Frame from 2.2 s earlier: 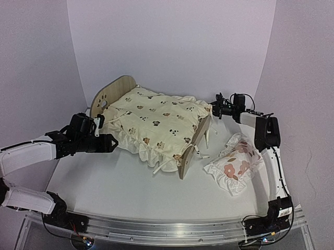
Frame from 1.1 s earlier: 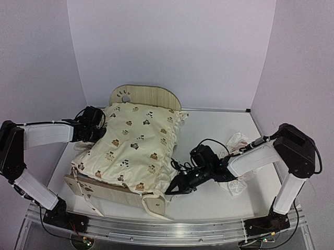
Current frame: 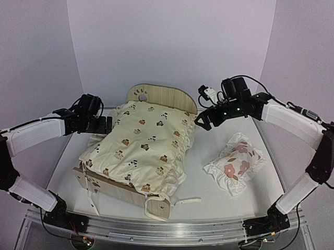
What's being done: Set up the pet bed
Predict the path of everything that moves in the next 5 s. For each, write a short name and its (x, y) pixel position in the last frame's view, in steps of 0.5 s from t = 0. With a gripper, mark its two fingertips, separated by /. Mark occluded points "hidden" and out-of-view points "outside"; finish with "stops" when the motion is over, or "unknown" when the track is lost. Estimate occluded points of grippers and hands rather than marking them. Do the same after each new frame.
wooden pet bed frame: (139, 148) (139, 148) (139, 148) (142, 144) (156, 139) (180, 132) (192, 130) stops
cream bear-print mattress with ties: (142, 146) (142, 146) (142, 146) (143, 142) (154, 136) (175, 130) (186, 127) stops
ruffled pink floral pillow: (236, 164) (236, 164) (236, 164) (236, 164) (236, 164) (239, 167) (247, 174) stops
robot's left gripper: (90, 125)/(111, 126) (87, 125)/(108, 123) (92, 130)/(112, 129) (93, 131)/(113, 130) (94, 123)/(114, 122) (97, 127)/(116, 125) (106, 134)/(123, 132) (113, 128)/(129, 128) (135, 132)/(148, 136) (140, 137)/(148, 140) (152, 131)/(153, 132)
robot's right gripper: (196, 122)/(210, 112) (186, 104)/(195, 98) (185, 102)/(187, 101) (188, 102)/(188, 102) (210, 109)/(211, 108) (240, 124)/(241, 124) (247, 128)/(249, 128) (247, 126)/(265, 128) (220, 114)/(231, 122) (191, 135)/(203, 139) (178, 154)/(191, 151)

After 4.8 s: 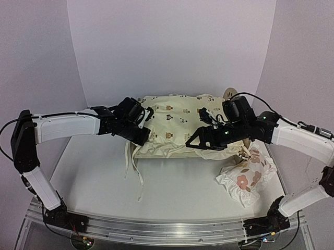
robot's left gripper: (147, 138)/(148, 139) (156, 128)/(156, 128) (154, 122)/(155, 122) (153, 119)/(153, 119) (139, 113)/(153, 116) (126, 132)/(139, 137) (131, 137)/(140, 142) (135, 136)/(135, 136) (146, 111)/(147, 111) (150, 111)/(151, 111) (149, 112)/(149, 112)
robot's right gripper: (186, 145)/(199, 146) (160, 158)/(174, 148) (148, 152)/(163, 134) (148, 135)/(159, 124) (157, 122)/(157, 122) (161, 115)/(161, 115) (163, 115)/(163, 115) (165, 113)/(165, 113) (166, 113)/(166, 113) (168, 112)/(168, 112) (169, 113)/(169, 113)

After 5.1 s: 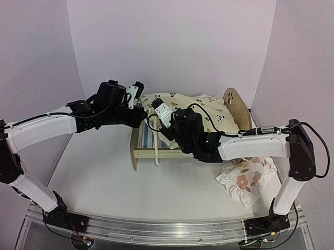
robot's left gripper: (146, 116)/(146, 116) (135, 112)/(136, 112) (138, 109)/(139, 109) (136, 118)/(136, 118) (135, 133)/(137, 134) (131, 139)/(144, 139) (119, 145)/(140, 147) (119, 144)/(136, 146) (120, 145)/(136, 147) (112, 143)/(129, 145) (111, 144)/(128, 146)
robot's right gripper: (169, 113)/(169, 113) (169, 113)/(169, 113) (169, 114)/(169, 114) (169, 115)/(169, 115) (167, 124)/(167, 124) (166, 129)/(166, 129) (168, 142)/(174, 137) (170, 151)/(180, 144) (136, 202)/(140, 196) (129, 180)/(135, 174) (144, 167)/(149, 162)

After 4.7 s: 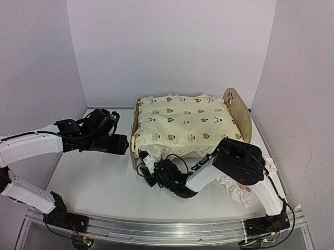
robot's left gripper: (111, 144)/(128, 146) (111, 145)/(127, 148) (110, 146)/(127, 148) (110, 146)/(127, 148) (111, 146)/(127, 149) (111, 146)/(128, 149) (113, 163)/(130, 166) (119, 174)/(133, 177) (123, 180)/(135, 182) (131, 190)/(141, 194) (137, 191)/(137, 191)
robot's right gripper: (141, 168)/(146, 164) (142, 166)/(147, 161) (137, 162)/(143, 157) (139, 155)/(142, 154) (142, 158)/(142, 158) (138, 180)/(138, 180) (136, 199)/(136, 199) (140, 208)/(143, 203) (152, 191)/(157, 185) (163, 174)/(168, 170) (152, 168)/(157, 164)

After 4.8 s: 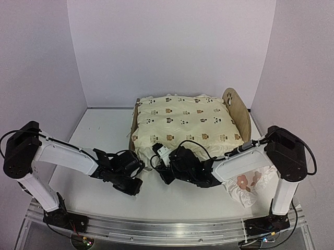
robot's left gripper: (138, 192)/(138, 192) (138, 187)/(138, 187) (135, 183)/(135, 183) (126, 189)/(126, 189) (125, 189)/(126, 189) (128, 189)/(128, 189) (126, 182)/(126, 182) (125, 174)/(126, 174) (132, 181)/(132, 181) (138, 182)/(139, 182) (139, 183)/(140, 183)
robot's right gripper: (156, 168)/(161, 164) (145, 173)/(150, 170) (134, 177)/(139, 173) (144, 180)/(151, 172) (139, 172)/(141, 169) (133, 176)/(133, 176) (122, 166)/(122, 166) (134, 163)/(134, 163) (145, 174)/(145, 174) (142, 173)/(142, 173) (145, 187)/(150, 184)

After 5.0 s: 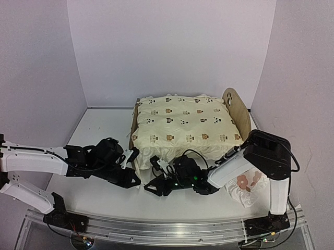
robot's left gripper: (139, 183)/(140, 183) (144, 180)/(145, 181) (148, 181)/(154, 182) (143, 176)/(155, 177) (125, 175)/(137, 175) (121, 176)/(133, 176) (121, 177)/(132, 177) (121, 177)/(132, 178) (124, 183)/(135, 184) (137, 192)/(156, 197) (143, 192)/(165, 198)
robot's right gripper: (145, 187)/(150, 183) (147, 190)/(154, 181) (162, 191)/(170, 182) (156, 188)/(163, 180) (147, 194)/(152, 187) (148, 193)/(153, 186) (148, 191)/(152, 186) (150, 186)/(150, 186) (151, 183)/(151, 183) (158, 174)/(158, 174) (163, 181)/(163, 181)

